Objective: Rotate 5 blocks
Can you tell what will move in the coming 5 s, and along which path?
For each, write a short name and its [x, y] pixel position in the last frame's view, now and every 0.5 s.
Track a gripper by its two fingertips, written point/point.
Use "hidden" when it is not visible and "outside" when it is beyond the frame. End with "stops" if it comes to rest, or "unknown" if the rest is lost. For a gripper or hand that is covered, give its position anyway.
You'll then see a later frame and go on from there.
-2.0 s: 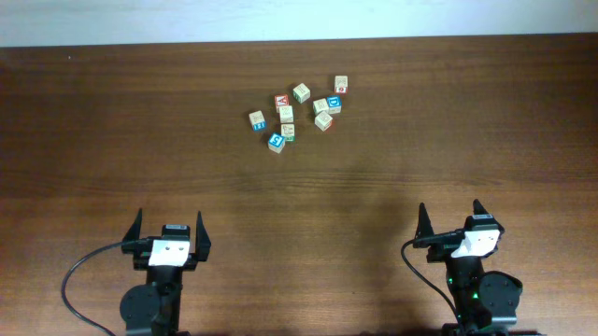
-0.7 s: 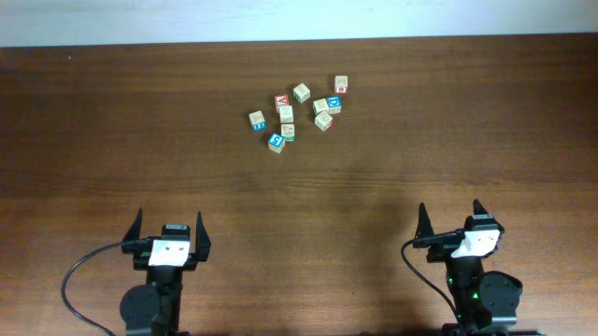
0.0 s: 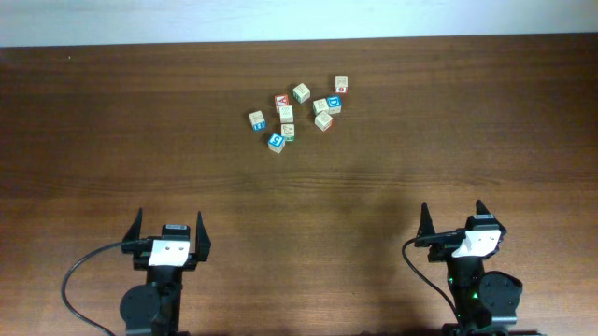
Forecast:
robot's left gripper: [144, 210]/[197, 214] [143, 210]/[196, 214] [160, 203]/[212, 215] [168, 193]/[220, 211] [171, 156]/[221, 179] [188, 115]/[229, 130] [195, 111]/[233, 124] stops
robot's right gripper: [426, 204]/[476, 201] [430, 201]/[481, 200] [419, 204]/[469, 196] [423, 186]/[477, 171] [407, 150]/[454, 134] [388, 127]/[425, 116] [326, 93]/[363, 91] [317, 108]/[344, 118] [317, 111]/[335, 118] [313, 122]/[331, 127] [324, 121]/[343, 119]

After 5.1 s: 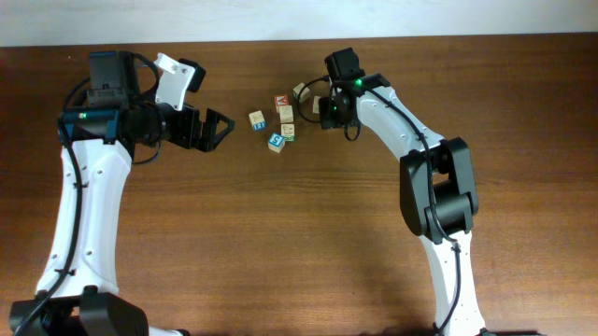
wooden block with red side: hidden hidden [353, 145] [367, 187] stops
robot's right gripper: [324, 119]/[341, 117] [329, 121]/[339, 120] [354, 149]/[364, 149] [360, 188]/[370, 187] [358, 191]/[373, 189] [332, 109]/[361, 107] [321, 90]/[344, 89] [327, 94]/[346, 93] [327, 98]/[345, 97] [327, 104]/[345, 103] [329, 105]/[344, 103]

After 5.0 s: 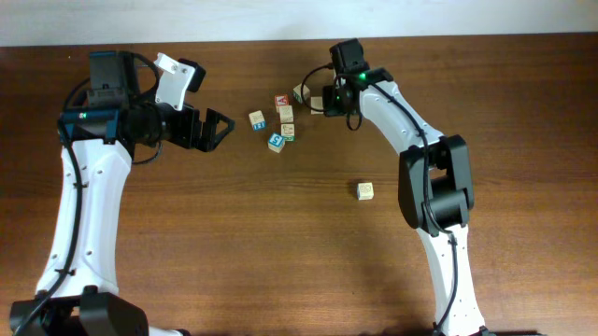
blue letter D block: hidden [340, 114] [345, 151] [345, 185] [348, 189] stops
plain-topped wooden block: [317, 105] [317, 105] [317, 105] [317, 105] [317, 105] [317, 105] hidden hidden [320, 123] stops
robot's right gripper: [329, 105]/[344, 103] [335, 111]/[343, 110] [342, 154]/[351, 153] [341, 185]/[349, 183] [338, 186]/[354, 183] [319, 129]/[340, 126] [303, 96]/[328, 94] [307, 101]/[323, 100] [312, 105]/[322, 105] [318, 140]/[333, 139] [310, 119]/[332, 108]

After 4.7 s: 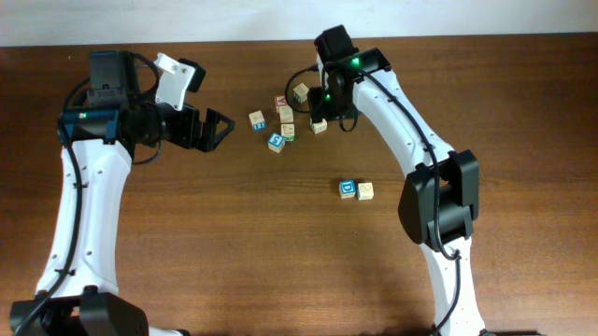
plain-topped wooden block: [319, 124] [320, 124] [322, 124] [325, 127] [326, 154] [327, 179] [323, 186] [322, 192] stops
green letter block: [288, 133] [288, 133] [288, 133] [288, 133] [288, 133] [288, 133] [288, 133] [288, 133] [291, 136] [294, 140] [296, 156]
robot's right gripper: [312, 114]/[334, 110] [309, 120]/[330, 109] [311, 119]/[325, 113] [315, 122]/[326, 118] [315, 156]/[324, 155] [321, 179]/[330, 178] [316, 186]/[330, 182] [301, 155]/[321, 152] [279, 117]/[303, 117] [285, 131]/[298, 131] [295, 155]/[306, 155]

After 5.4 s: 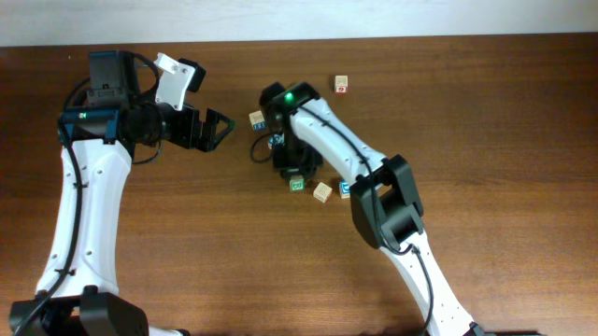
green letter block: [296, 183] [310, 186] [315, 187] stops
blue number 5 block: [277, 143] [277, 143] [277, 143] [277, 143] [277, 143] [279, 147] [291, 167] [297, 180] [298, 183] stops
robot's right gripper: [289, 181]/[301, 180] [305, 186]/[317, 185] [304, 189]/[326, 185] [285, 135]/[308, 137] [262, 141]/[285, 146] [271, 140]/[285, 144] [288, 167]/[299, 168] [288, 186]/[304, 186] [289, 171]/[309, 172] [318, 77]/[341, 80] [380, 116]/[415, 115]

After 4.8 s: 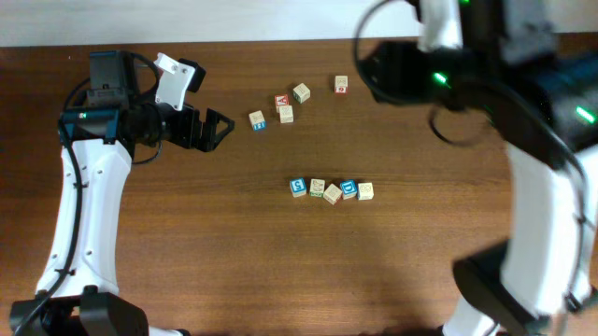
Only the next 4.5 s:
wooden block with red side: [365, 191] [365, 191] [365, 191] [365, 191] [365, 191] [365, 191] [365, 191] [364, 191] [356, 192] [348, 192]
blue letter D block: [349, 189] [349, 189] [349, 189] hidden hidden hidden [350, 188] [349, 188] [342, 188] [334, 188]
plain-topped wooden block: [333, 194] [333, 194] [333, 194] [333, 194] hidden hidden [335, 188] [334, 188] [327, 188] [320, 188]
robot's left gripper: [195, 110]/[233, 124] [196, 111]/[234, 125] [199, 111]/[230, 118] [219, 120]/[253, 125] [211, 115]/[252, 120] [210, 114]/[253, 119] [221, 116]/[262, 123] [229, 125]/[269, 132] stops
robot's right gripper: [362, 72]/[396, 70] [364, 169]/[395, 171] [350, 193]/[356, 194] [327, 203]/[327, 203] [330, 205]/[330, 205] [336, 196]/[337, 196] [372, 171]/[373, 171] [384, 191]/[384, 191] [362, 189]/[362, 189] [355, 190]/[356, 190]

